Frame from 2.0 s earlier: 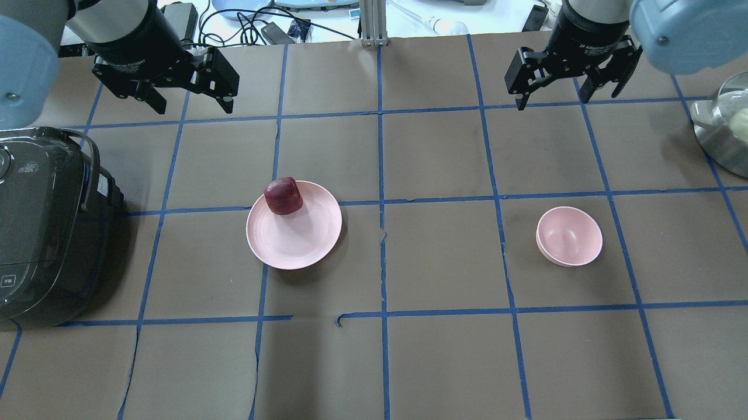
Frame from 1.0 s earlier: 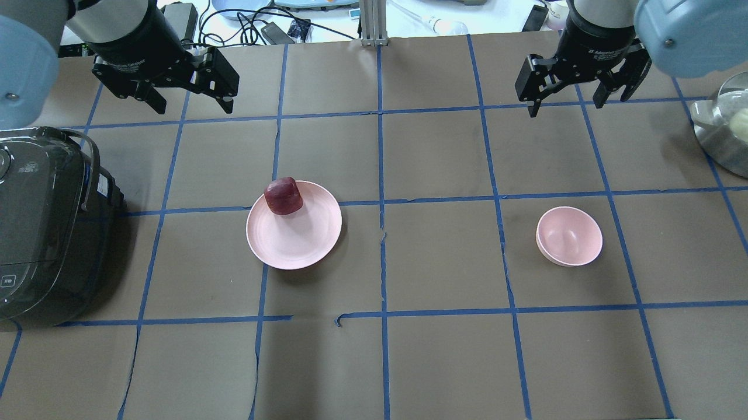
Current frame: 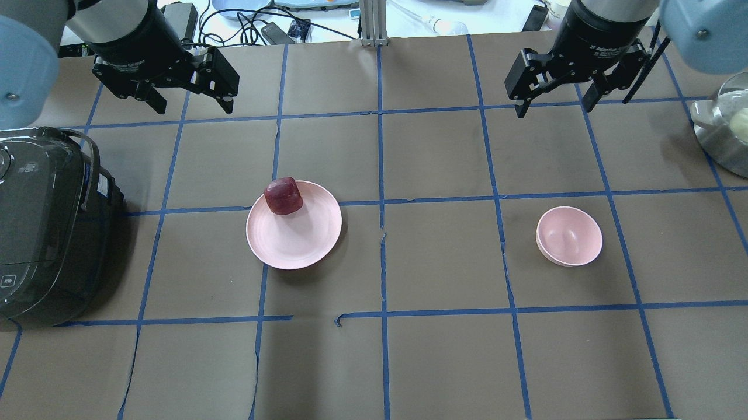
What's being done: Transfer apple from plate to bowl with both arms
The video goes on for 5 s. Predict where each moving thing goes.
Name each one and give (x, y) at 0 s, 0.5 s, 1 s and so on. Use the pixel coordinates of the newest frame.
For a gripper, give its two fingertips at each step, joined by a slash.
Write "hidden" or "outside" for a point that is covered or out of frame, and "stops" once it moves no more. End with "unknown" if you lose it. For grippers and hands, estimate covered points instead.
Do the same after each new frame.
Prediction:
robot's left gripper: (168, 109)/(229, 108) (167, 109)/(229, 107) (167, 109)/(229, 107) (168, 109)/(229, 107) (168, 109)/(229, 108) (168, 109)/(229, 107) (180, 116)/(237, 110) (210, 132)/(259, 118) (241, 161)/(281, 144) (258, 186)/(296, 168) (261, 196)/(298, 177)
robot's right gripper: (521, 112)/(583, 107) (523, 116)/(584, 111) (524, 115)/(585, 111) (524, 114)/(585, 109) (524, 114)/(585, 109) (524, 112)/(585, 107) (525, 111)/(587, 107) (524, 114)/(585, 109) (552, 132)/(607, 128) (576, 183)/(617, 172) (569, 219)/(608, 208)

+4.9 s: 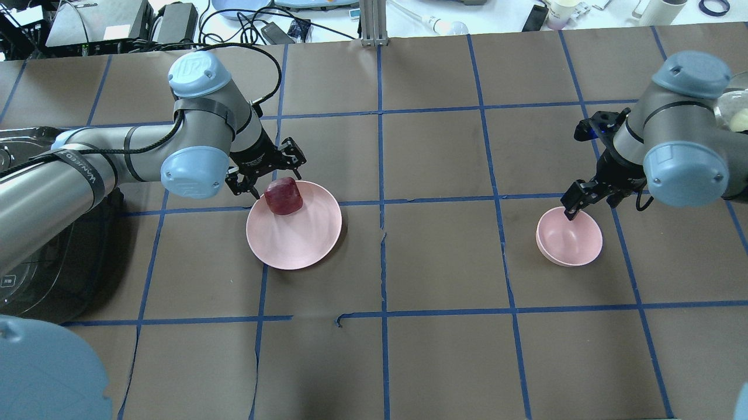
dark red apple: (283, 196) (281, 192) (280, 188) (267, 178) (250, 166) (276, 167) (312, 172) (348, 177) (404, 189) (433, 204) (453, 216)
small pink bowl: (569, 236) (564, 233) (559, 230) (522, 220) (476, 208) (460, 210) (451, 216) (443, 222) stops
robot's left gripper: (260, 195)/(298, 176) (265, 202)/(300, 184) (269, 197)/(297, 184) (258, 178)/(290, 165) (232, 168)/(267, 158) (248, 165)/(284, 159) (287, 167)/(324, 165) (329, 176)/(367, 172) (386, 187)/(423, 180) (428, 207)/(463, 199) (435, 216)/(470, 208)
robot's right gripper: (570, 214)/(609, 203) (565, 232)/(602, 223) (576, 233)/(583, 231) (563, 199)/(565, 198) (496, 201)/(498, 201) (470, 219)/(472, 218) (462, 221)/(481, 220) (478, 189)/(521, 189) (538, 132)/(591, 136) (560, 111)/(618, 114) (568, 97)/(629, 99)

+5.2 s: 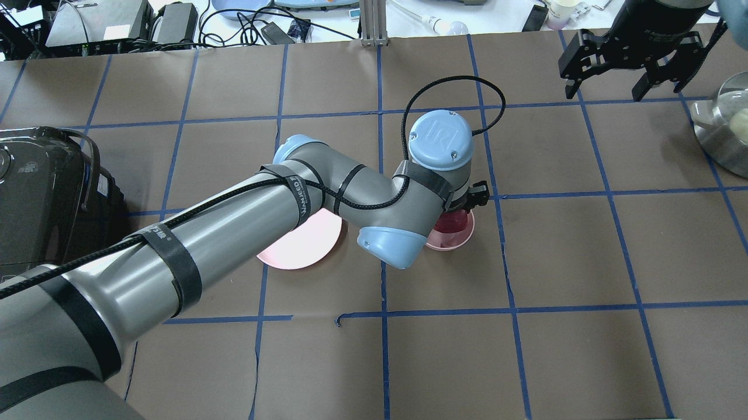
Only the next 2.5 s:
robot's left gripper: (431, 215)/(465, 208) (426, 212)/(461, 208) (404, 190)/(449, 183) (324, 167)/(371, 158) (225, 135)/(280, 127) (173, 113)/(235, 106)
robot's right gripper: (571, 94)/(632, 96) (565, 92)/(627, 96) (564, 90)/(627, 93) (538, 97)/(602, 96) (516, 117)/(580, 115) (499, 121)/(563, 120)

